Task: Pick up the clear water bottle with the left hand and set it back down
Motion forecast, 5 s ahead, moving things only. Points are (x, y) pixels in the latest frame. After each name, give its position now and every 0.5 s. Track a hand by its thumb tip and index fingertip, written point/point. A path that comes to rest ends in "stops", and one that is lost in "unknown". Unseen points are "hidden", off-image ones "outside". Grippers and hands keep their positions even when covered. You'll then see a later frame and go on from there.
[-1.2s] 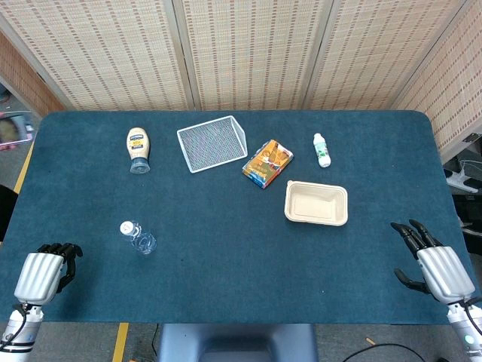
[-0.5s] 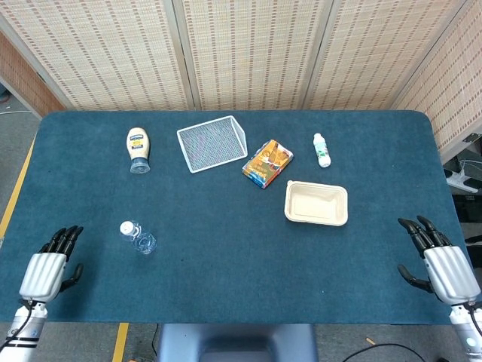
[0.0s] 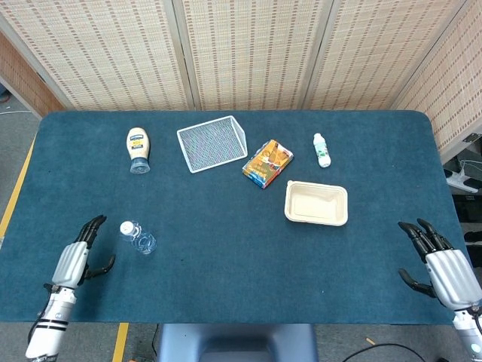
clear water bottle: (139, 238) (140, 237) (143, 236) (138, 233) (134, 223) (133, 218) (131, 217) (125, 216) (134, 218) (128, 203) (132, 210)
left robot hand: (114, 256)/(105, 217) (137, 252)/(127, 216) (147, 247)/(137, 214) (142, 237)/(139, 217) (141, 232)/(139, 209) (138, 227)/(138, 203) (131, 221)/(136, 202) (128, 226)/(129, 201) (137, 221)/(139, 204) (131, 207)/(133, 187) (136, 213)/(135, 193)

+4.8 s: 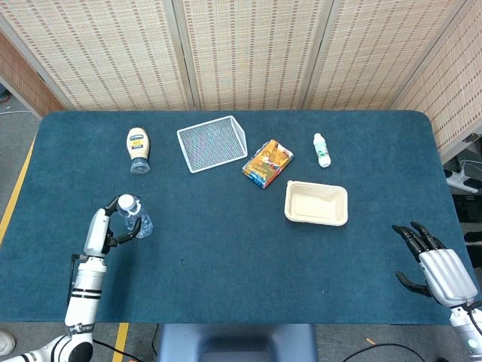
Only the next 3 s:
clear water bottle: (136, 216) (127, 201) (138, 216) (140, 222) (139, 222) (137, 221) (134, 222)
left robot hand: (140, 219)/(138, 198) (130, 205)/(131, 185) (143, 219)/(141, 200) (147, 226)/(143, 204) (148, 227)/(136, 192) (140, 226)/(131, 190) (109, 235)/(110, 198)

